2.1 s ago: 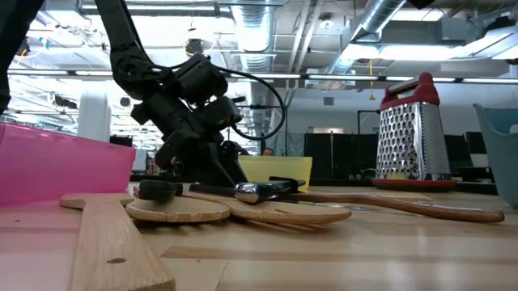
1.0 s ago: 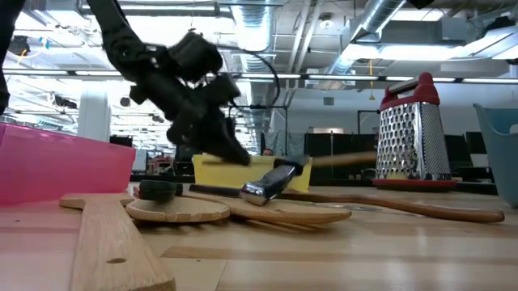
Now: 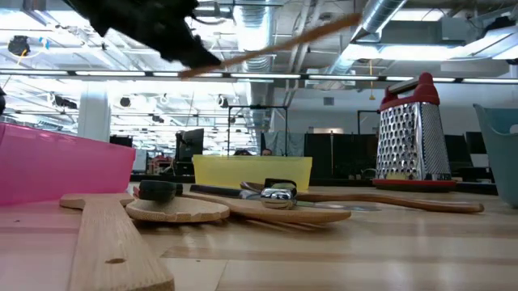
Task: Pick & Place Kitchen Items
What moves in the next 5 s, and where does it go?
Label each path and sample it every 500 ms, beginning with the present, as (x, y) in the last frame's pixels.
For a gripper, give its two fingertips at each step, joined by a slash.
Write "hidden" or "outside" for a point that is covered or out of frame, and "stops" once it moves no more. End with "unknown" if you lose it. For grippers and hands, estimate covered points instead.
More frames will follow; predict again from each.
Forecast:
slotted wooden spatula: (277, 47) (212, 2) hidden hidden hidden hidden hidden hidden hidden hidden hidden
robot's left gripper: (221, 60)/(218, 59) (202, 7)/(199, 4) outside outside outside outside outside outside stops

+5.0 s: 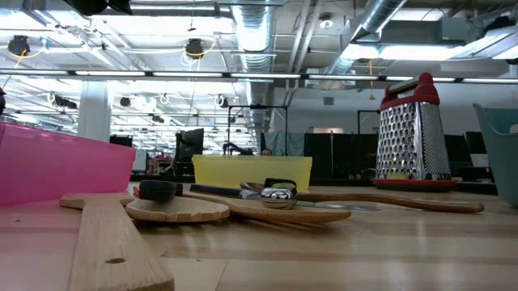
slotted wooden spatula: hidden hidden hidden hidden hidden hidden hidden (283, 2) (239, 17) (232, 9) (295, 1)
robot's right gripper: outside outside outside outside outside outside outside outside (211, 20)/(212, 19) (240, 38)/(240, 36) outside

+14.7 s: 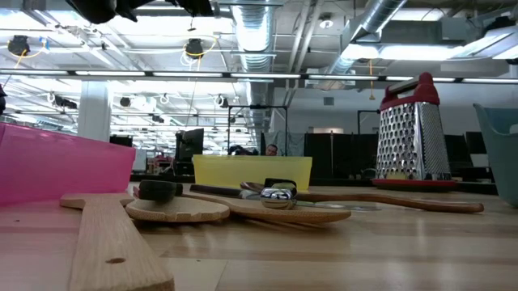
slotted wooden spatula: hidden hidden hidden (150, 20) (124, 58) (99, 81) (61, 92) (53, 128) (51, 138) stops
robot's left gripper: outside outside outside (200, 29)/(200, 28) (166, 37)/(167, 37) (158, 53)/(158, 53) (138, 62)/(138, 61) (131, 97)/(131, 97) (129, 115)/(129, 114) (127, 128)/(127, 127) (124, 126)/(125, 125)

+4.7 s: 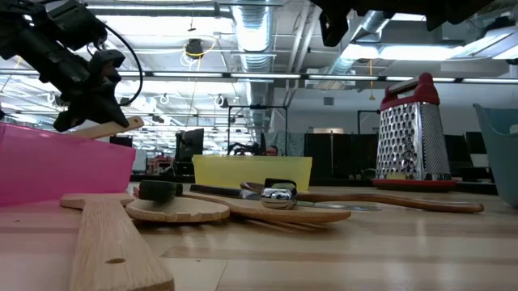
slotted wooden spatula: (50, 141) (49, 139) (48, 137) (46, 145) (51, 159) stops
robot's left gripper: (126, 127)/(127, 127) (123, 123)/(123, 123) (118, 123)/(118, 123) (118, 125)/(120, 121) (115, 132)/(124, 114) (153, 46)/(145, 18) (156, 31)/outside (164, 37)/(125, 6) (168, 99)/(131, 82) (185, 27)/(165, 2) outside
robot's right gripper: outside outside outside outside outside outside outside outside outside/(289, 11) (315, 76)/(319, 83) (357, 150)/(356, 150)

